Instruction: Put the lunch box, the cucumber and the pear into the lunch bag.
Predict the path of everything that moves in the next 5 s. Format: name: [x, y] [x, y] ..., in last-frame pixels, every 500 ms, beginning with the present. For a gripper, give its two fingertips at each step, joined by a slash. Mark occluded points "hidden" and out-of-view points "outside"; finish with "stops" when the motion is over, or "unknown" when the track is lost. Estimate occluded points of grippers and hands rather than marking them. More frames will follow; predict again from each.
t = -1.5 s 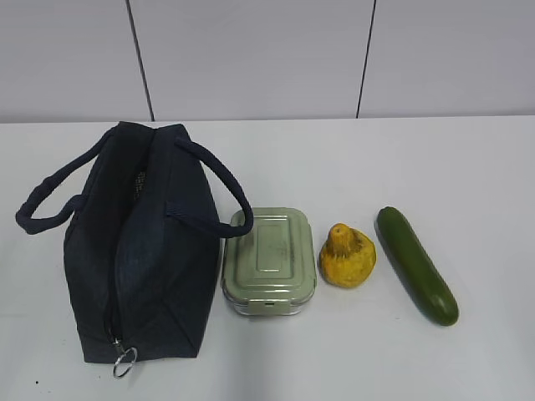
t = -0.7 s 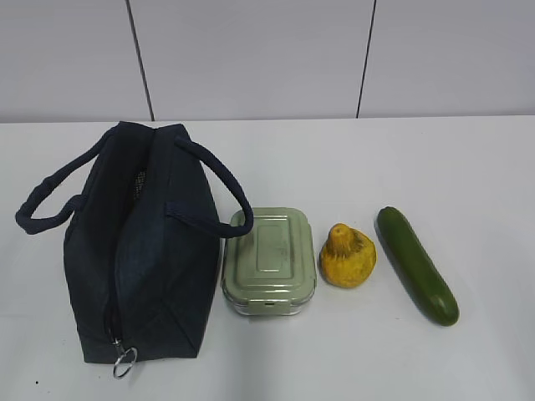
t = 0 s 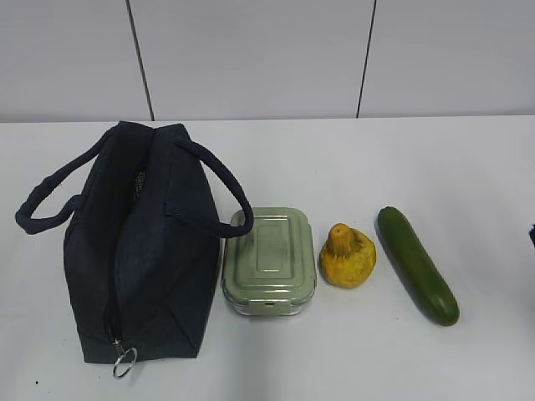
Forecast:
green cucumber: [417, 266] [417, 266] [417, 266] [417, 266] [422, 237] [398, 133] [375, 80] [358, 73] [357, 72] [353, 71] [330, 66]
robot's left gripper: outside outside outside outside outside outside outside outside outside/[1, 199] [73, 255]/[91, 250] [105, 265]/[106, 265]
robot's right gripper: outside [437, 207]/[478, 201] [405, 230]/[443, 223] [389, 265]/[424, 258] [396, 245]/[421, 238] [368, 122]/[394, 118] [342, 77]/[369, 80] [328, 71]/[354, 76] [327, 71]/[353, 76] [325, 71]/[351, 76] [299, 63]/[325, 71]

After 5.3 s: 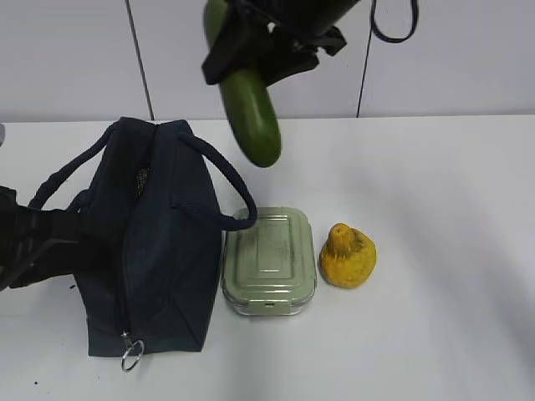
yellow pear: [348, 256] [348, 256] [348, 256] [348, 256] [348, 256] [348, 256] [348, 256] [348, 256] [348, 256] [349, 256] [345, 235]
green cucumber: [242, 81] [136, 124] [142, 162] hidden hidden hidden hidden hidden hidden hidden hidden
robot's right gripper: [215, 75]/[244, 85] [76, 82]/[114, 94] [113, 168]/[146, 171] [117, 166]/[161, 164] [169, 105]/[208, 96] [241, 39]/[279, 22] [314, 86]/[354, 62] [344, 191]/[378, 163] [342, 235]/[369, 207] [334, 253]/[359, 226] [343, 246]/[356, 232]

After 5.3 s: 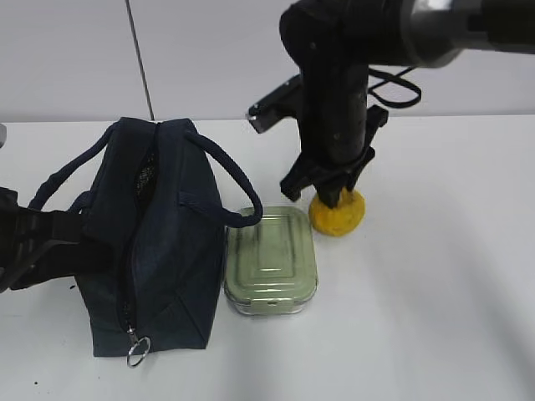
yellow pear: [337, 207] [256, 185] [176, 163] [154, 184] hidden hidden hidden hidden hidden hidden hidden
robot's right gripper: [330, 208]/[344, 195] [268, 90]/[285, 82] [164, 103]/[183, 102] [164, 167]/[189, 163] [180, 140]/[207, 132] [263, 83]/[290, 76] [330, 115]/[351, 116] [342, 177]/[359, 182] [324, 226]/[337, 235] [327, 243]/[339, 250] [318, 225]/[346, 239]

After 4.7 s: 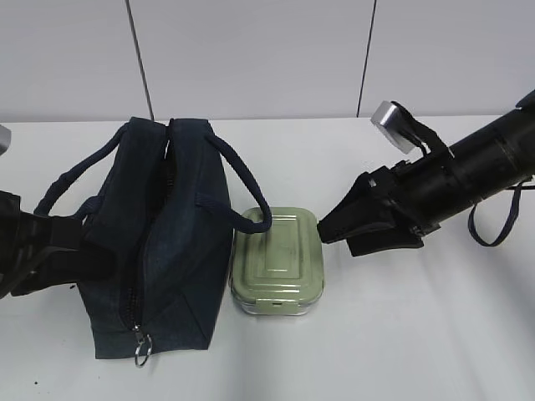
dark blue lunch bag: [152, 239] [152, 239] [152, 239] [150, 241] [150, 243] [150, 243] [150, 243] [150, 243] [150, 243] [153, 248] [161, 259]
green-lidded lunch box: [277, 261] [277, 261] [276, 261] [270, 262] [276, 267] [296, 234] [293, 193] [214, 132] [148, 94] [153, 139] [186, 186]
robot's right gripper: [322, 236]/[345, 248] [309, 235]/[338, 252] [291, 256]/[322, 271] [281, 257]/[306, 270] [289, 256]/[306, 266] [329, 242]/[343, 254] [325, 178]/[338, 190] [286, 70]/[299, 89] [161, 80]/[181, 101] [168, 134]/[188, 148] [213, 182]/[235, 191]

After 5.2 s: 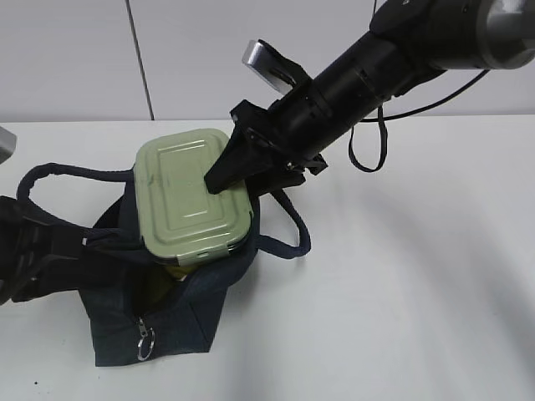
dark blue lunch bag: [164, 262] [166, 234] [174, 226] [175, 224] [175, 224] [174, 226] [173, 227] [173, 227] [174, 227] [196, 224] [253, 219]
green-lidded lunch box: [193, 196] [203, 159] [227, 171] [220, 191] [204, 205] [186, 217] [175, 224] [175, 224] [174, 224] [192, 218] [241, 204]
yellow pear: [181, 261] [189, 243] [190, 238] [192, 240] [202, 234] [215, 227] [222, 222] [222, 222] [223, 222] [241, 219] [287, 211]
green cucumber: [155, 270] [155, 250] [156, 244] [160, 244] hidden hidden hidden hidden hidden hidden hidden
robot's left gripper: [115, 272]/[115, 272] [115, 251]/[115, 251] [113, 239]/[113, 239] [114, 236]/[114, 236] [120, 241]/[120, 241] [122, 241]/[122, 241] [122, 241]/[122, 241] [122, 241]/[122, 241] [122, 240]/[122, 240] [126, 216]/[126, 216] [191, 185]/[191, 185]
robot's right gripper: [217, 188]/[239, 196] [220, 144]/[242, 148] [241, 156]/[264, 158] [243, 169]/[267, 171] [193, 171]/[220, 178] [153, 172]/[192, 181] [194, 129]/[233, 130] [235, 165]/[271, 161] [256, 195]/[263, 193] [274, 187]/[274, 186] [325, 125]/[326, 125]

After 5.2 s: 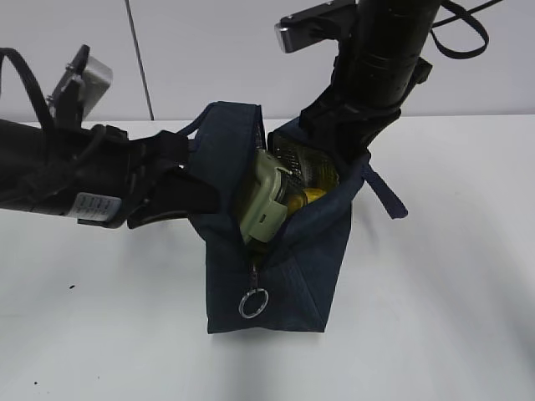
dark blue lunch bag: [276, 217] [277, 219] [277, 220] [278, 223] [278, 226] [278, 226] [278, 226] [277, 228] [276, 225] stops
green-lidded lunch box: [261, 199] [265, 196] [269, 194] [274, 193] stops
yellow pear: [305, 207] [303, 208] [301, 209] [299, 210] [298, 211] stops
robot's left gripper: [216, 199]/[216, 199] [237, 221]/[237, 221] [237, 221]/[237, 221] [237, 224]/[242, 221] [226, 234]/[247, 234] [226, 234]/[244, 245] [226, 228]/[247, 242] [234, 242]/[248, 249] [247, 229]/[247, 229] [248, 224]/[249, 224] [248, 224]/[249, 224]
robot's right gripper: [343, 153]/[343, 152] [335, 157]/[342, 153] [316, 163]/[351, 143] [348, 107]/[390, 85] [407, 174]/[449, 155] [354, 317]/[382, 287] [328, 373]/[351, 336] [319, 344]/[344, 317] [320, 390]/[338, 345] outside/[304, 380] outside/[286, 359]

